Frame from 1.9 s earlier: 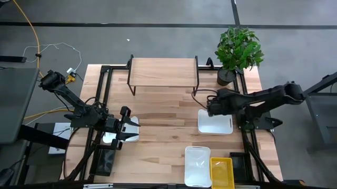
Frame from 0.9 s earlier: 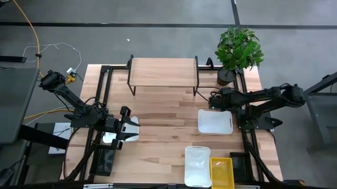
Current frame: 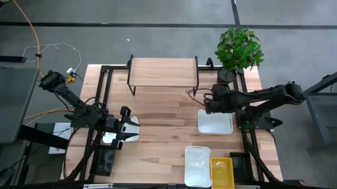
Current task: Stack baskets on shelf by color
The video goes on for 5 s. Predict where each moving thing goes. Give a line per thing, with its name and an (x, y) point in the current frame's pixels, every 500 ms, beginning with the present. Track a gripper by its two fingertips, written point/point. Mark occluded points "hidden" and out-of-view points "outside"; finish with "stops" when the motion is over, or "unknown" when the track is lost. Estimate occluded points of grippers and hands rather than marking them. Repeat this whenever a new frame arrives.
black mesh basket: (221, 103) (214, 125) (238, 165) (239, 165) stops
robot's right gripper: (215, 95)/(215, 95) (210, 129)/(210, 129) (233, 165)/(233, 165) (242, 169)/(242, 169) (238, 160)/(238, 160) (234, 160)/(234, 160) (233, 161)/(235, 161) (228, 164)/(235, 161) (203, 147)/(208, 142) (179, 129)/(182, 122) (170, 126)/(171, 121)

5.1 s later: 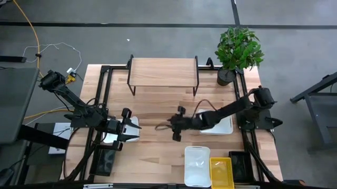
robot's left gripper: (142, 129)/(140, 137) (144, 125)/(142, 133) (144, 125)/(143, 132) (144, 125)/(143, 132) (144, 125)/(143, 132) (146, 121)/(145, 128) (146, 136)/(143, 143) (138, 158)/(135, 165) (118, 157)/(117, 163) (108, 149)/(107, 155) (103, 143)/(103, 149)
robot's right gripper: (166, 125)/(167, 121) (166, 121)/(166, 116) (166, 119)/(167, 115) (166, 119)/(167, 114) (192, 113)/(192, 109) (194, 118)/(194, 114) stops

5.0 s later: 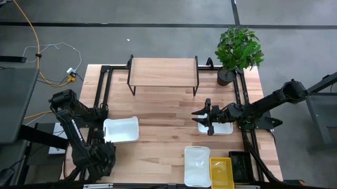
black mesh basket: (104, 161) (104, 161) (113, 162) (124, 163) (136, 164) (167, 168) (190, 174) (215, 173) (234, 167) (237, 165) (234, 167)
robot's left gripper: (103, 143)/(103, 149) (101, 142)/(101, 148) (101, 145)/(101, 148) (104, 151)/(104, 151) (128, 145)/(128, 145) (165, 145)/(165, 145) (191, 160)/(191, 160) (214, 159)/(214, 159) (231, 150)/(231, 150) (230, 146)/(230, 146) (228, 152)/(228, 153)
robot's right gripper: (191, 118)/(191, 114) (191, 118)/(191, 114) (191, 118)/(191, 114) (191, 119)/(191, 114) (203, 124)/(201, 119) (210, 120)/(206, 116) (206, 118)/(203, 113) (201, 109)/(198, 104) (199, 109)/(197, 104) (197, 106)/(196, 101) (197, 106)/(196, 101)

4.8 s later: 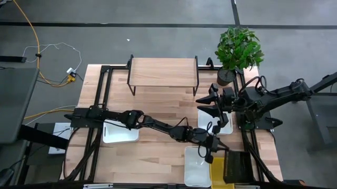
black mesh basket: (235, 167) (233, 168) (229, 169) stops
robot's left gripper: (229, 149)/(229, 150) (228, 152)/(228, 153) (228, 149)/(228, 153) (230, 147)/(228, 155) (206, 136)/(203, 142) (179, 130)/(178, 133) (160, 125)/(160, 127) (151, 123)/(151, 124) stops
robot's right gripper: (197, 107)/(196, 102) (197, 106)/(196, 101) (197, 105)/(196, 100) (197, 105)/(196, 101) (197, 106)/(196, 101) (198, 106)/(196, 101) (197, 106)/(196, 101) (188, 122)/(187, 117) (202, 129)/(204, 126) (217, 140)/(221, 137) (226, 152)/(230, 149)

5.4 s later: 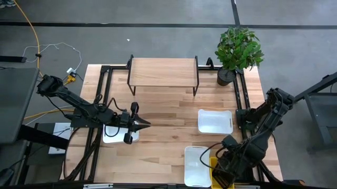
black mesh basket: (227, 170) (227, 170) (227, 170) (230, 170) (239, 168) (244, 168) (244, 170) (241, 172) (240, 172) (242, 170) (241, 168)
robot's right gripper: (227, 157)/(231, 154) (230, 155)/(233, 153) (231, 157)/(234, 154) (233, 155)/(234, 154) (243, 148)/(243, 148) (241, 151)/(241, 151) (236, 155)/(236, 155) (233, 156)/(233, 156) (235, 157)/(235, 156) (238, 154)/(238, 154) (238, 155)/(238, 155)

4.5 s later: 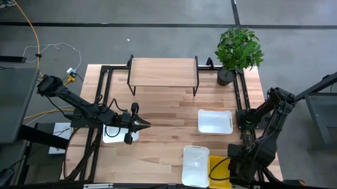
robot's right gripper: (238, 154)/(238, 154) (238, 155)/(238, 155) (238, 157)/(239, 152) (228, 153)/(230, 148) (205, 140)/(206, 135) (185, 128)/(185, 123) (185, 118)/(185, 113) (183, 116)/(183, 111) (183, 120)/(183, 116) (183, 120)/(183, 117) (183, 119)/(183, 119)

